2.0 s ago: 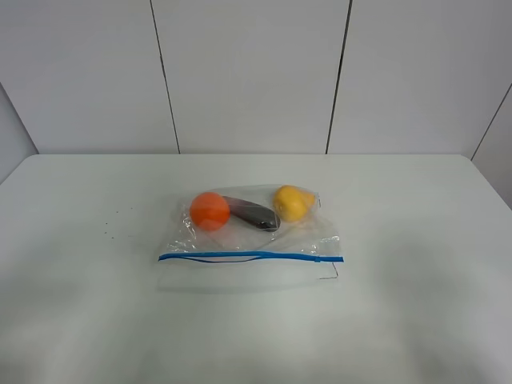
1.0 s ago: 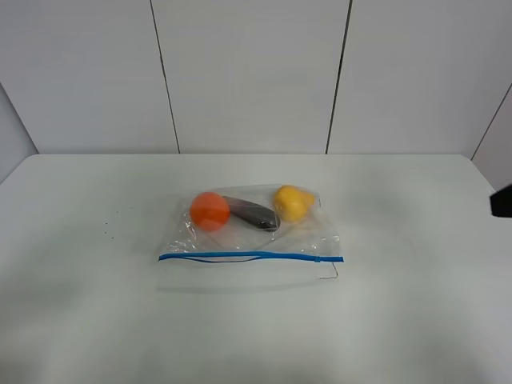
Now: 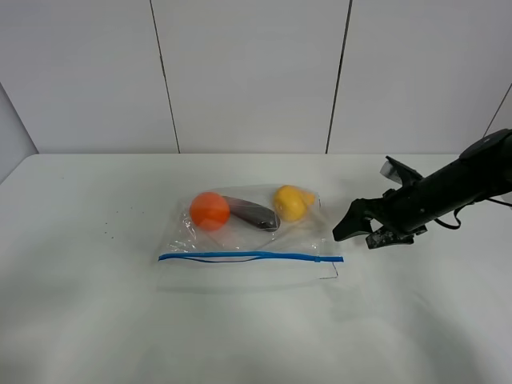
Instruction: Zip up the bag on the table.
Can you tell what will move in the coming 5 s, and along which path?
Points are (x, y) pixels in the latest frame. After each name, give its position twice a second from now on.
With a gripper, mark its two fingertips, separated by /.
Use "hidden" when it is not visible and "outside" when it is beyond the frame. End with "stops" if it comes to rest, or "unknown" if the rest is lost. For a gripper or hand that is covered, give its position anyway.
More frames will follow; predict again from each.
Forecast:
clear zip bag with blue zipper: (251, 226) (251, 226) (251, 226) (250, 225) (246, 217) (243, 203) (250, 190) stops
orange fruit: (210, 211) (210, 211) (210, 211) (210, 210) (210, 205) (213, 194) (218, 185) stops
yellow pear: (293, 203) (293, 203) (293, 203) (293, 203) (292, 203) (293, 206) (300, 216) stops
right gripper: (335, 239)/(369, 247) (312, 240)/(333, 252) (316, 248)/(328, 254) (319, 251)/(324, 255) (314, 241)/(316, 244) (304, 212)/(306, 216) (306, 180)/(307, 185) (306, 180)/(307, 184) (306, 182)/(308, 187) stops

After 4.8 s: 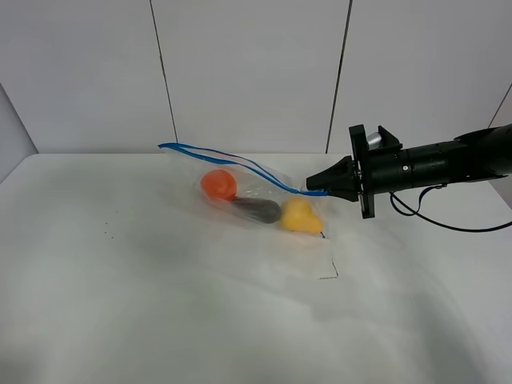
left gripper: outside outside (174, 106)/(187, 169) (239, 135)/(245, 192) (282, 154)/(284, 208) (290, 164)/(291, 212) (294, 172)/(293, 208) (296, 179)/(296, 203) (297, 184)/(297, 198) (298, 190)/(298, 193) (262, 184)/(262, 187)

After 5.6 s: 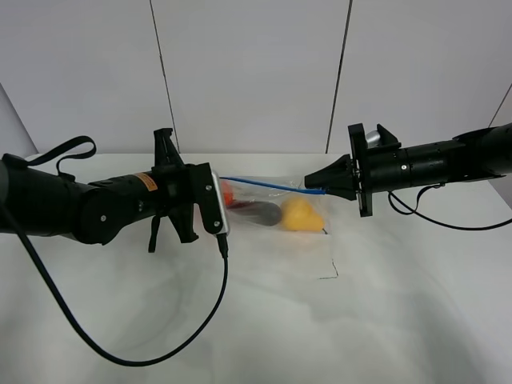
left gripper: (214, 176)/(214, 179) (176, 166)/(176, 169) (158, 162)/(158, 166) (157, 162)/(157, 166) (146, 165)/(146, 169) (126, 171)/(124, 177) (129, 184)/(127, 191) (128, 191)/(112, 197) (114, 211)/(64, 210) (85, 229)/(28, 225) outside

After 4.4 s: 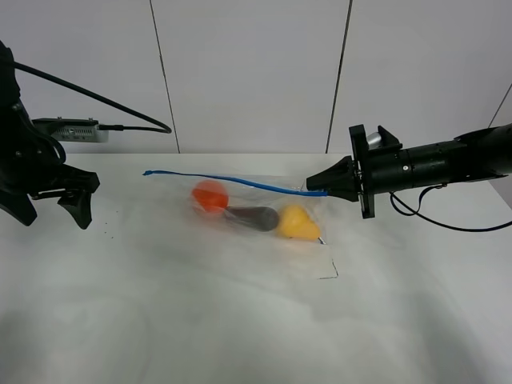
clear zip bag with blue zipper: (242, 205) (242, 205) (242, 206) (242, 206) (242, 206) (242, 206) (241, 216) (236, 242) (234, 257) stops
orange fruit: (210, 197) (210, 197) (210, 198) (210, 198) (210, 198) (210, 198) (208, 203) (204, 214) (201, 222) stops
dark purple eggplant: (252, 218) (252, 218) (253, 218) (253, 218) (253, 218) (253, 218) (252, 222) (249, 231) (247, 237) stops
yellow pear: (298, 222) (298, 223) (298, 223) (298, 223) (298, 223) (298, 223) (298, 227) (296, 237) (294, 243) stops
right gripper: (306, 184)/(308, 189) (306, 184)/(308, 189) (306, 185)/(308, 189) (306, 185)/(308, 190) (306, 185)/(308, 190) (306, 185)/(308, 190) (308, 184)/(316, 194) (314, 181)/(337, 204) (328, 181)/(365, 206) (357, 184)/(402, 195) (388, 193)/(442, 192)

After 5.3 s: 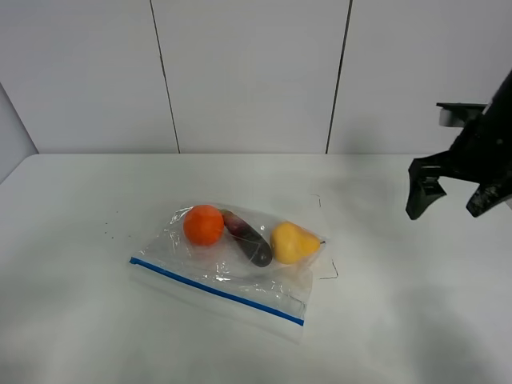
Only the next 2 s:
right gripper: (412, 218)/(474, 215) (473, 318)/(510, 318) (510, 336)/(510, 336) outside outside

